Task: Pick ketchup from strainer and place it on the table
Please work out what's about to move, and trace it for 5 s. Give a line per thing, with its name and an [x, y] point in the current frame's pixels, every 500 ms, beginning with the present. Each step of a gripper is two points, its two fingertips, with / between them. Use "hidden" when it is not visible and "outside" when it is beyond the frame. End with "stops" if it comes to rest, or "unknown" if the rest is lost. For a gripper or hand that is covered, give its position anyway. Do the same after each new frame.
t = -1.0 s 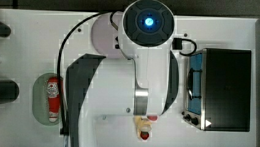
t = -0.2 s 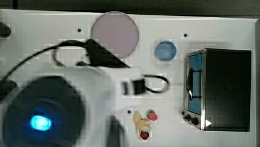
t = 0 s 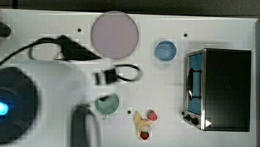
gripper: [100, 85]/[73, 69] [54, 94]/[28, 88] [36, 104]/[12, 104] [51, 101]/[30, 102] [56, 98]/[37, 98] [62, 95]/[45, 95] [60, 95]/[48, 95] [58, 96]/[45, 95] [47, 94]/[32, 92] [69, 88]/[55, 87] [115, 65]/[99, 64]

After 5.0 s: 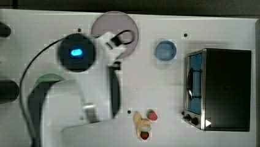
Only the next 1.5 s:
red ketchup bottle: hidden [154, 72] [147, 81] [139, 84]
gripper: [110, 67]/[95, 65] [159, 71]/[144, 67] [151, 87]/[138, 83] [144, 86]/[129, 83]

